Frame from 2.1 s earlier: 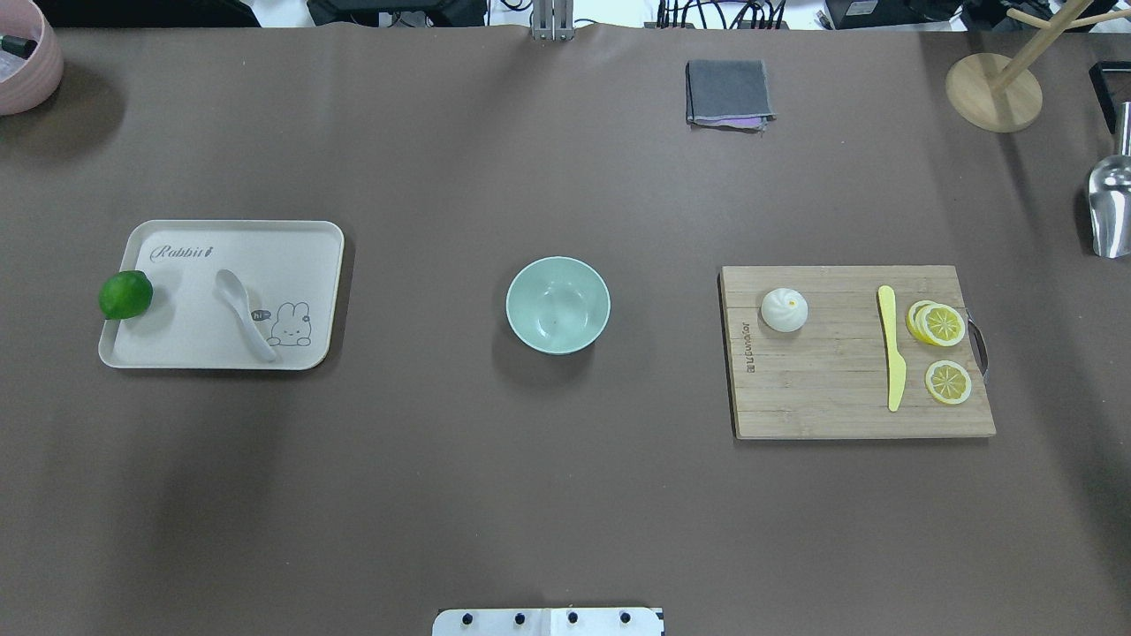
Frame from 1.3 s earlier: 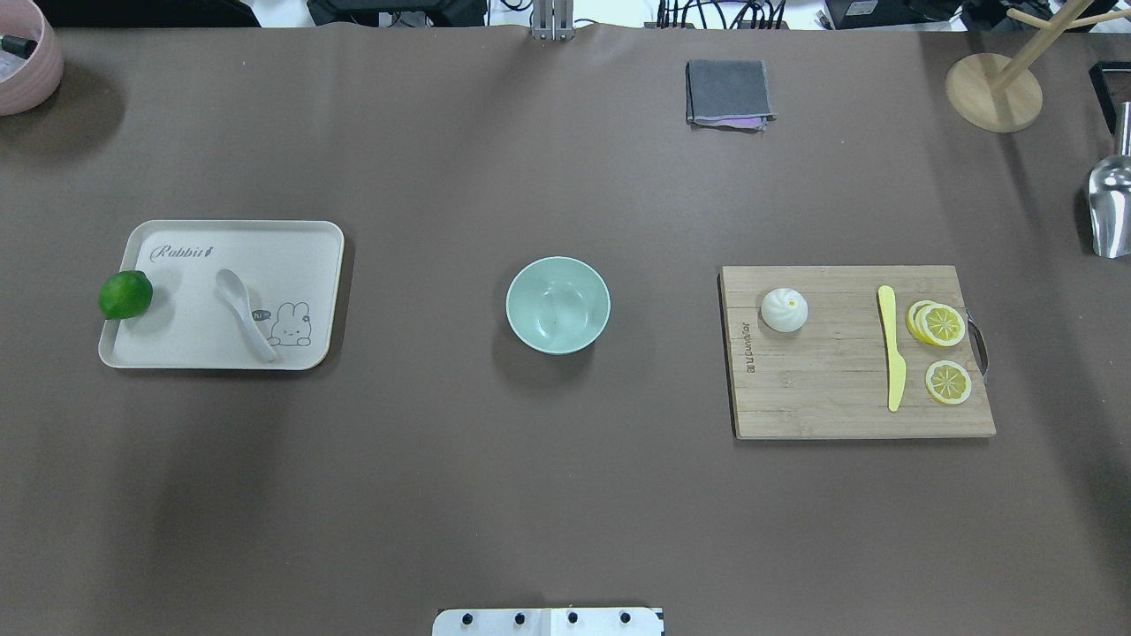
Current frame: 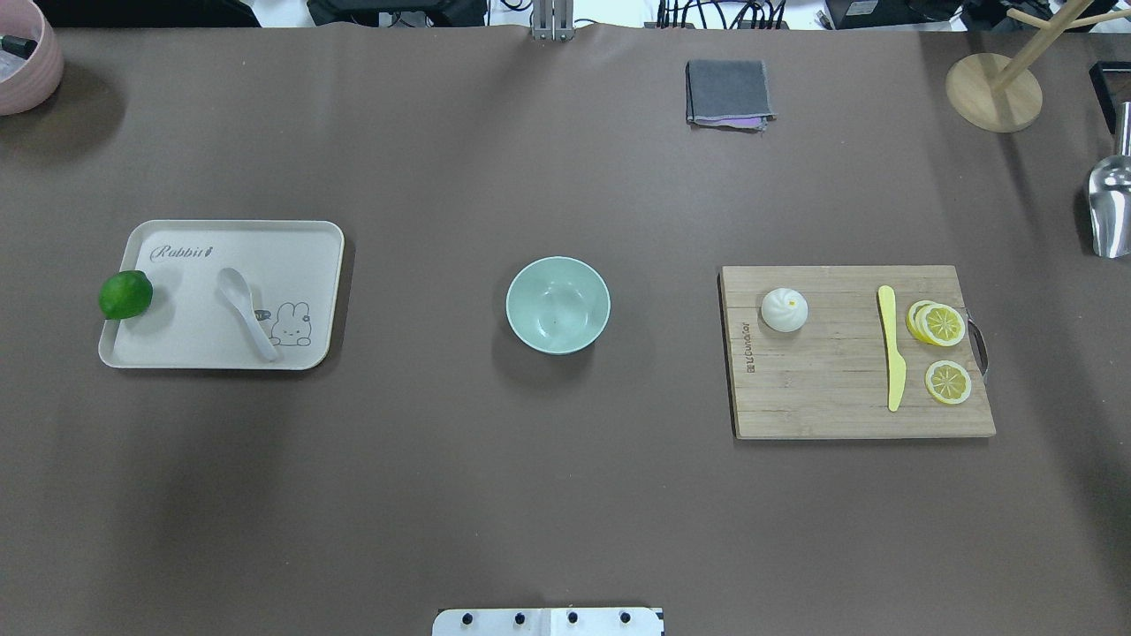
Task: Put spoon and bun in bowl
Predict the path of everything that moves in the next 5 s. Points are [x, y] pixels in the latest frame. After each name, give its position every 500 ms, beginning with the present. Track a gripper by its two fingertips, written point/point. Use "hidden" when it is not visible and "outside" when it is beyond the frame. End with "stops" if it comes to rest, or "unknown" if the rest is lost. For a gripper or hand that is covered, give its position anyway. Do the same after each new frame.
white ceramic spoon: [246, 313] [246, 313] [246, 313] [246, 313] [246, 313] [246, 313] [246, 313] [246, 313] [251, 310] [262, 301] [288, 269]
robot's left gripper: outside outside outside [26, 186]/[98, 182] [127, 222]/[197, 211] [207, 289]/[273, 276] [218, 309]/[282, 298] [227, 311]/[276, 303] [235, 310]/[270, 304] [251, 306]/[263, 304] [284, 266]/[296, 264]
robot's right gripper: outside outside outside outside outside outside [1100, 250]/outside [1091, 249]/outside [1090, 249]/outside [1088, 246]/outside [1012, 239]/[1081, 252]

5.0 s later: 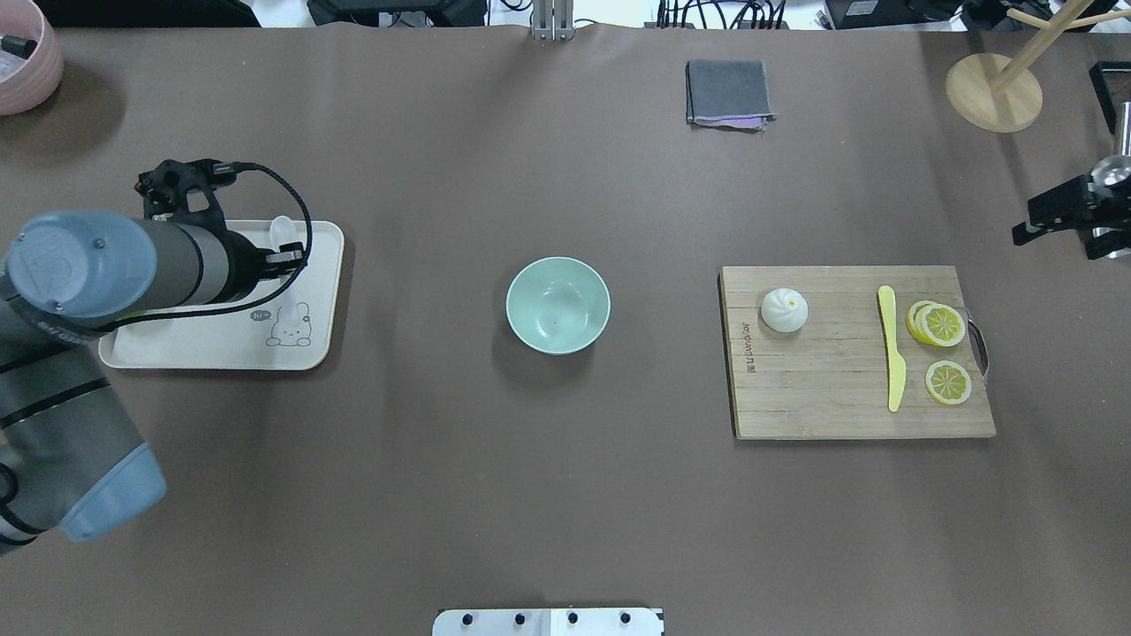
white ceramic spoon: [288, 269] [351, 245] [396, 228] [396, 228] [401, 233] [460, 274] [518, 314] [554, 337] stops
white steamed bun: [785, 309] [785, 309] [784, 308] [782, 305] [778, 299] [760, 278] [742, 257] [725, 245] [704, 243] [635, 264] [581, 292]
robot's left gripper: [284, 266]/[296, 264] [375, 228]/[387, 225] [390, 228]/[403, 225] [389, 227]/[402, 224] [396, 235]/[409, 232] [463, 288]/[476, 285] [527, 326]/[539, 323] [545, 327]/[558, 325] [532, 317]/[564, 312] [463, 269]/[538, 262] [246, 192]/[324, 209]
robot's right gripper: [1012, 239]/[1081, 252] [845, 273]/[912, 281] [755, 309]/[819, 313] [751, 298]/[806, 303] [767, 284]/[788, 287] [750, 247]/[765, 250] [736, 232]/[746, 234] [723, 228]/[733, 231] [702, 227]/[712, 229] [639, 238]/[650, 240] [571, 288]/[581, 290]

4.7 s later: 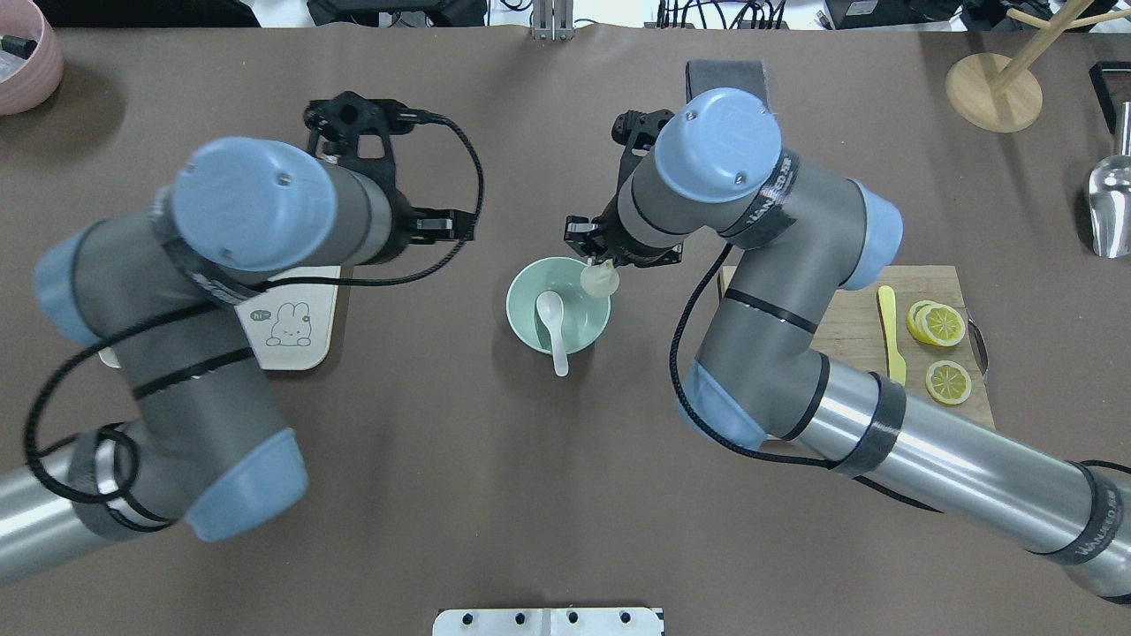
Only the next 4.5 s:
white steamed bun: [599, 277] [567, 302] stops
robot's left gripper: [375, 229]/[452, 230] [177, 175]/[257, 197] [136, 170]/[213, 191] [42, 146]/[119, 178] outside outside outside outside outside outside
robot's right gripper: [599, 261]/[609, 263] [564, 290]/[575, 292] [543, 256]/[591, 264] [683, 204]/[751, 200] [984, 159]/[1052, 141] outside outside outside outside outside

